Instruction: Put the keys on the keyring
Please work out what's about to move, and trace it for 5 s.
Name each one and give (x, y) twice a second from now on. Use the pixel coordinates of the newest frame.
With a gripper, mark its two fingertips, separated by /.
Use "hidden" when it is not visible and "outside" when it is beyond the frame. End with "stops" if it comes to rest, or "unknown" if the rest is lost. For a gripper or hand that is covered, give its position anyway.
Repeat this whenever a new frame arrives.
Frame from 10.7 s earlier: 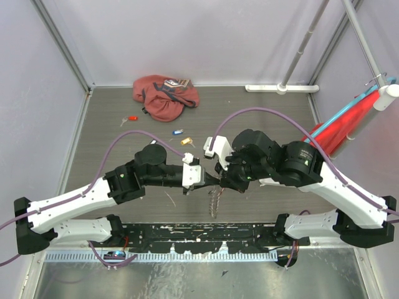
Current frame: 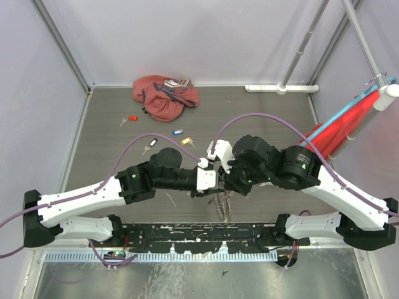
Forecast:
large metal keyring: (222, 200) (222, 199) (221, 198) (221, 197) (220, 196) (220, 195) (219, 194) (219, 193) (218, 191) stops
robot's left gripper: (225, 181)/(225, 190) (223, 182)/(223, 189) (223, 184)/(223, 187) (224, 185)/(224, 185) (220, 182)/(220, 182) (216, 172)/(216, 172) stops
robot's right gripper: (227, 187)/(227, 187) (227, 187)/(227, 187) (226, 186)/(226, 186) (227, 188)/(227, 187) (228, 176)/(233, 170) (221, 175)/(227, 172) (220, 169)/(226, 167) (216, 170)/(221, 167) (215, 172)/(219, 170) (218, 171)/(219, 171) (221, 171)/(222, 170)

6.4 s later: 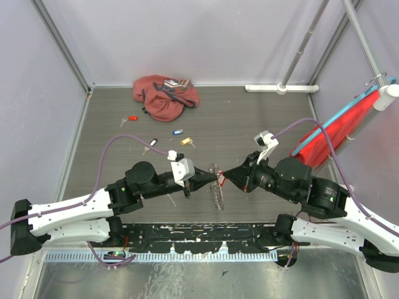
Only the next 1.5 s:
large metal keyring: (216, 186) (213, 186) (203, 183) (200, 180)
key with red tag: (222, 179) (217, 180) (209, 179) (220, 176)
robot's left gripper: (217, 176)/(217, 176) (215, 176)/(215, 176) (198, 173)/(198, 173) (213, 169)/(215, 172)
robot's right gripper: (224, 173)/(225, 172) (226, 171)/(233, 168) (235, 165)/(256, 159) (242, 161)/(264, 161)

